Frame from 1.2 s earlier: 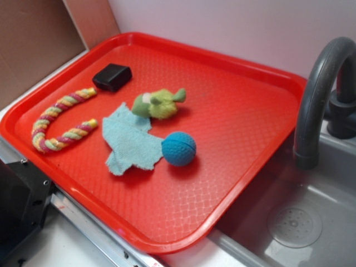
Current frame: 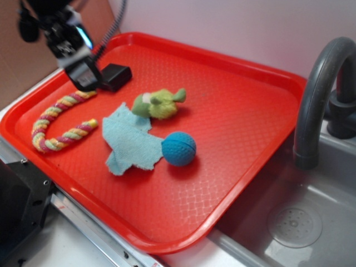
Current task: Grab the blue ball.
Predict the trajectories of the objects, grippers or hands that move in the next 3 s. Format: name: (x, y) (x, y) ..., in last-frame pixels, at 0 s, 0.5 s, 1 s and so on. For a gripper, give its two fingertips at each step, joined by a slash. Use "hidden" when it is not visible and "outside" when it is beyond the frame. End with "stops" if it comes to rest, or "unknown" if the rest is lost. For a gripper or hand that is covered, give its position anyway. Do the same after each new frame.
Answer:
blue ball: (179, 149) (179, 149) (179, 149) (180, 151) (177, 149) (164, 134) (119, 71)
black robot gripper: (90, 87)/(78, 47) (136, 144)/(127, 90) (169, 170)/(163, 111) (192, 188)/(183, 125) (188, 180)/(174, 125) (174, 155)/(154, 111) (136, 82)/(104, 55)

